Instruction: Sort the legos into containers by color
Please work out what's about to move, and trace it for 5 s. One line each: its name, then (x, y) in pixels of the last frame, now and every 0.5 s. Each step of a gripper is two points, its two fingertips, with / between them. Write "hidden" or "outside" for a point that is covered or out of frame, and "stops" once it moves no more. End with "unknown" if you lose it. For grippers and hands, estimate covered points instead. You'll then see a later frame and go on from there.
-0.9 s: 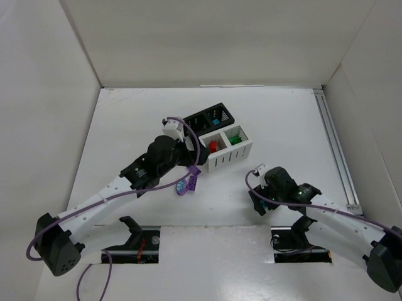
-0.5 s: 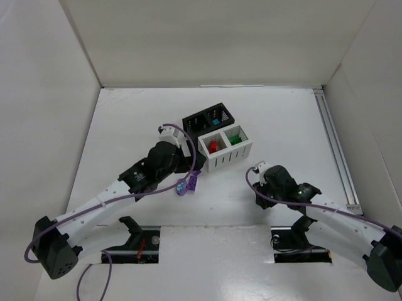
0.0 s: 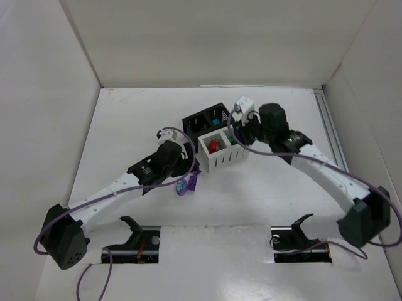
purple oval lego with blue pattern: (182, 187) (182, 187) (182, 187) (182, 187) (182, 187) hidden hidden hidden (197, 130) hidden (198, 130)
robot's left gripper: (177, 168)/(198, 163) (176, 172)/(196, 165) (177, 172)/(197, 164) (177, 184)/(196, 176) (169, 192)/(185, 184) (173, 189)/(184, 184) (178, 177)/(184, 175) (188, 116)/(195, 115) (188, 115)/(199, 113) (178, 130)/(200, 125) (158, 174)/(177, 163)
robot's right gripper: (232, 135)/(237, 130) (213, 112)/(218, 106) (221, 111)/(233, 96) (239, 137)/(252, 122) (239, 141)/(253, 126) (240, 146)/(253, 131) (244, 146)/(258, 131) (257, 146)/(274, 129) (259, 151)/(275, 134) (227, 174)/(236, 153) (193, 196)/(205, 180)

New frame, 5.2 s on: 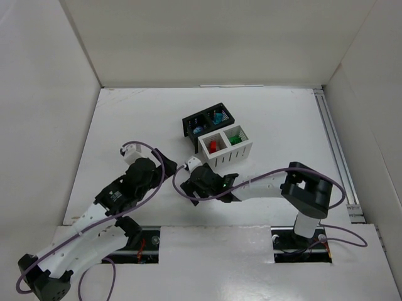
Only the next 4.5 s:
purple lego brick: hidden hidden (193, 169) (193, 169) (193, 169) (193, 169) (193, 170) (192, 172) hidden (202, 127)
robot's left gripper: (157, 175)/(175, 164) (152, 177)/(170, 165) (156, 176)/(175, 165) (162, 173)/(181, 162) (168, 175)/(188, 164) (181, 170)/(197, 159) (186, 168)/(198, 159) (185, 171)/(190, 167) (180, 136)/(185, 132) (187, 113)/(193, 109)
robot's right gripper: (190, 195)/(205, 182) (189, 185)/(195, 181) (194, 150)/(201, 145) (194, 117)/(199, 112) (194, 122)/(207, 108) (248, 135)/(266, 124) (268, 136)/(290, 127) (272, 140)/(294, 132) (276, 144)/(298, 136) (282, 144)/(305, 138)

